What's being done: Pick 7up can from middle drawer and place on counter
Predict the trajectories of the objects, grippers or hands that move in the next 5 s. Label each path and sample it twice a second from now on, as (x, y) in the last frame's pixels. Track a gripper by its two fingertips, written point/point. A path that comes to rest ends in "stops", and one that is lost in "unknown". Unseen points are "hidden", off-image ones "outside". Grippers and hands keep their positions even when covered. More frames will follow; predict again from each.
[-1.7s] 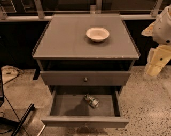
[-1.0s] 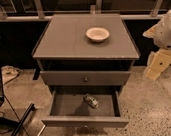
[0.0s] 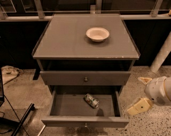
robot gripper with yellow fingers: (127, 113)/(138, 78) (120, 114)/(134, 82) (114, 116)/(131, 87) (108, 116)/(127, 90) (106, 113)/(126, 89) (103, 116)/(123, 93) (100, 116)/(120, 97) (98, 116)/(118, 99) (97, 115)/(117, 99) (95, 113)/(114, 98) (91, 109)/(109, 96)

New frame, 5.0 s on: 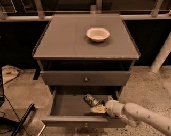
7up can: (92, 101) (92, 101) (92, 101) (92, 101) (92, 101) (90, 100) (90, 100) (90, 99) (90, 99) (91, 98) (95, 97)
robot gripper with yellow fingers: (91, 109)/(109, 96) (88, 109)/(106, 95) (86, 109)/(104, 94) (85, 108)/(102, 93) (83, 106)/(99, 91) (82, 108)/(98, 92) (82, 107)/(96, 93) (82, 106)/(94, 93) (83, 104)/(94, 94) (84, 104)/(94, 94) (90, 102)/(98, 93)

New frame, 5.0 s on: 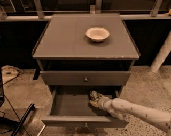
7up can: (95, 97) (99, 98) (101, 99) (107, 99) (108, 100) (107, 100) (107, 98) (111, 84) (119, 64) (122, 53) (123, 49)
robot gripper with yellow fingers: (90, 102)/(98, 93) (94, 103)/(102, 94) (98, 105)/(104, 95) (104, 105)/(109, 95) (105, 106)/(110, 95) (105, 106)/(109, 95) (105, 105)/(108, 93) (110, 92)/(114, 78) (117, 74)/(122, 58) (119, 63)/(127, 47) (120, 58)/(129, 43)

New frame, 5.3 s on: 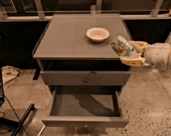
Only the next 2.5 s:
7up can: (124, 48) (121, 39) (117, 32) (116, 34) (116, 35) (115, 35)
robot gripper with yellow fingers: (120, 58)/(129, 42) (117, 48)/(125, 34) (114, 40)/(121, 28) (113, 41)/(121, 30) stops

